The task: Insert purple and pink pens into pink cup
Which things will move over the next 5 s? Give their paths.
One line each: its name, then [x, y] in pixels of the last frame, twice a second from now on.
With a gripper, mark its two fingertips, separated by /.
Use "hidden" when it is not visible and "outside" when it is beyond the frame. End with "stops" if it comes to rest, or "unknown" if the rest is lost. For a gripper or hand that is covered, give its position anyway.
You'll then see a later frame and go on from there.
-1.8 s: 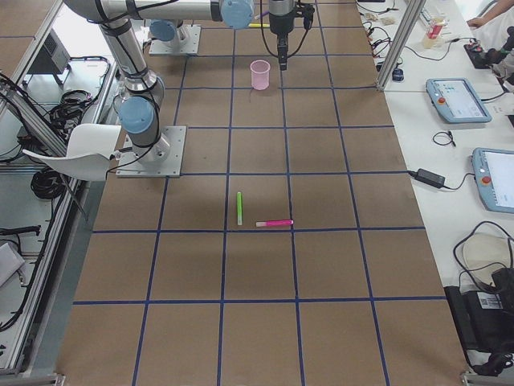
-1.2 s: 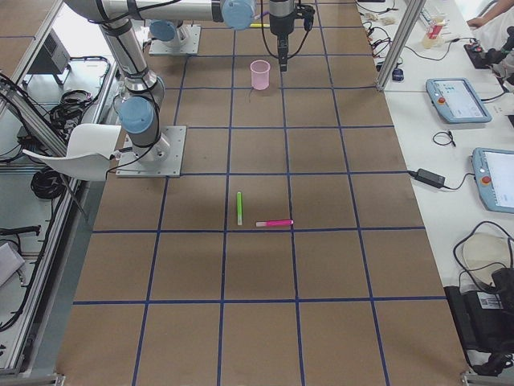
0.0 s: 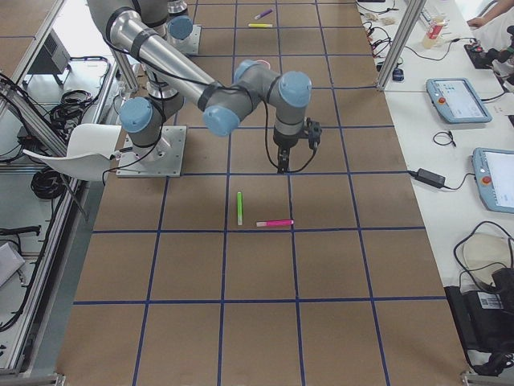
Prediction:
pink pen: [275, 223] [275, 223] [275, 223] [275, 223] [278, 220] [287, 212] [299, 169] [302, 112] [289, 83] [276, 53] [271, 58]
robot's left gripper: outside outside outside [258, 4]/[270, 10] [259, 10]/[271, 16] [259, 11]/[270, 16] [261, 10]/[272, 15] [262, 12]/[270, 15] [265, 14]/[267, 15] [268, 11]/[269, 11] [275, 1]/[276, 2]
robot's right gripper: [282, 151]/[281, 172] [283, 200]/[283, 222] [283, 214]/[285, 235] [283, 216]/[285, 233] [283, 221]/[284, 229] [290, 221]/[290, 225] [315, 167]/[317, 171] [310, 94]/[311, 98] [294, 55]/[295, 58] [282, 46]/[282, 48] [278, 49]/[279, 51]

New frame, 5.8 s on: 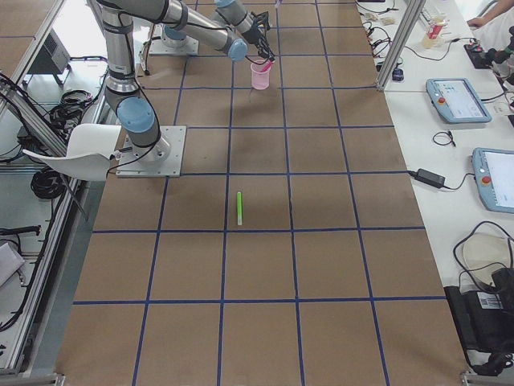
purple pen: hidden hidden hidden hidden hidden [256, 57] [257, 60] [257, 62] [258, 63] [257, 66] [257, 69]
robot's left gripper: outside [282, 2]/[284, 3] [280, 15]/[282, 15] [271, 32]/[273, 33] [261, 42]/[263, 43] [257, 47]/[259, 47] [259, 49]/[260, 50] [261, 50]/[262, 50] [259, 52]/[262, 52] [253, 47]/[270, 49] [256, 26]/[274, 34]
robot's right gripper: [272, 58]/[272, 60] [276, 51]/[276, 62] [290, 61]/[289, 76] [289, 51]/[289, 66] [280, 47]/[283, 61] stops

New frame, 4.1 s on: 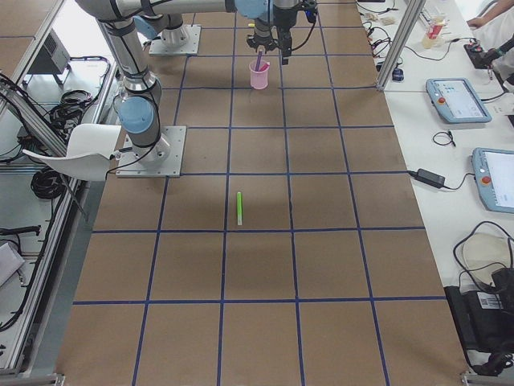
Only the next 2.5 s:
robot's left gripper: [259, 51]/[262, 52] [253, 44]/[271, 48] [258, 19]/[274, 28] outside outside outside

